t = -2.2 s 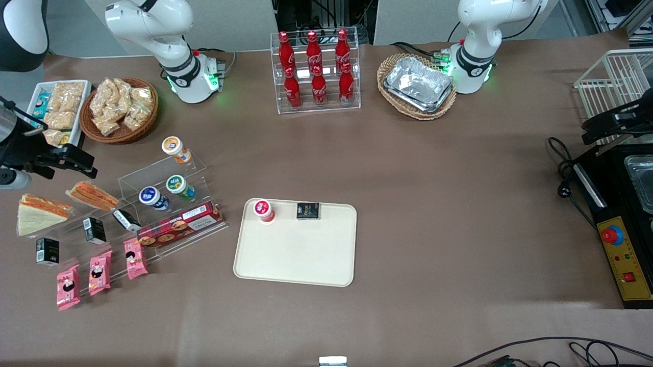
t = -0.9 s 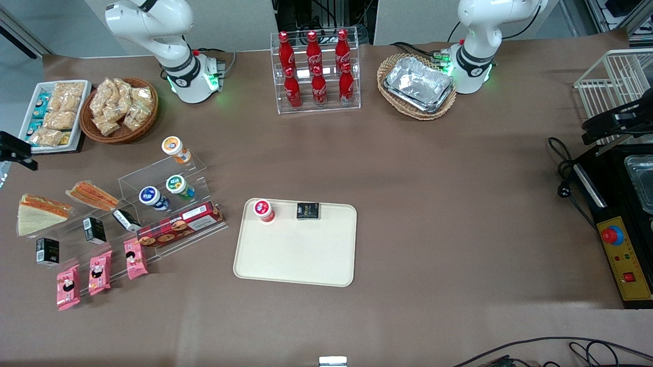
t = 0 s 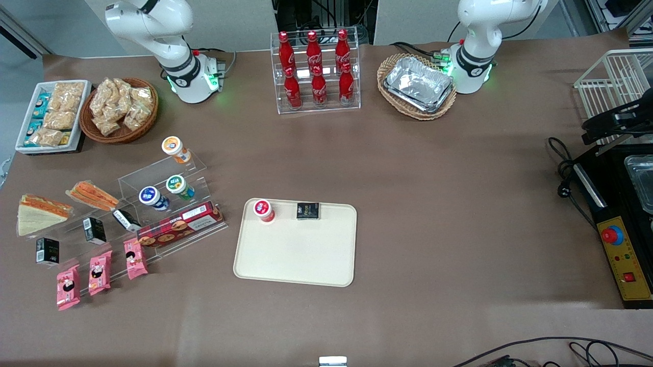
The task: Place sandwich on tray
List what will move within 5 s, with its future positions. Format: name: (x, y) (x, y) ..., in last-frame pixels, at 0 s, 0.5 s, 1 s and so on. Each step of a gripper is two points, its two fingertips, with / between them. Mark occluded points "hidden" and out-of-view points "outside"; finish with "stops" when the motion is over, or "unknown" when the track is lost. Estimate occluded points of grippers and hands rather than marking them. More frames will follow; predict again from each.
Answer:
wrapped triangular sandwich: (41, 214) (41, 214) (41, 214) (41, 214) (41, 214) (41, 214) (41, 214) (41, 216) (40, 218) (26, 225) (36, 233)
black two-finger gripper: outside outside outside outside outside (18, 194)/(13, 225) (25, 196)/(22, 225) (28, 201)/(27, 225) (28, 205)/(28, 225) (13, 206)/(8, 228) (22, 212)/(15, 236)

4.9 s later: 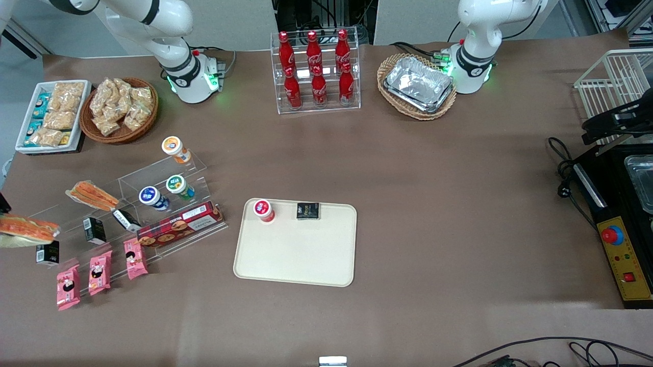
wrapped triangular sandwich: (23, 231) (94, 241) (169, 246) (236, 248) (275, 256) (286, 259) (289, 259) stops
black two-finger gripper: (10, 210)/(3, 234) (80, 223)/(72, 246) (159, 230)/(151, 252) (237, 235)/(228, 256) (282, 244)/(272, 263) (293, 248)/(284, 266) (296, 249)/(285, 267) (298, 250)/(286, 269) (295, 237)/(280, 261) (271, 215)/(255, 242) (228, 194)/(214, 218)

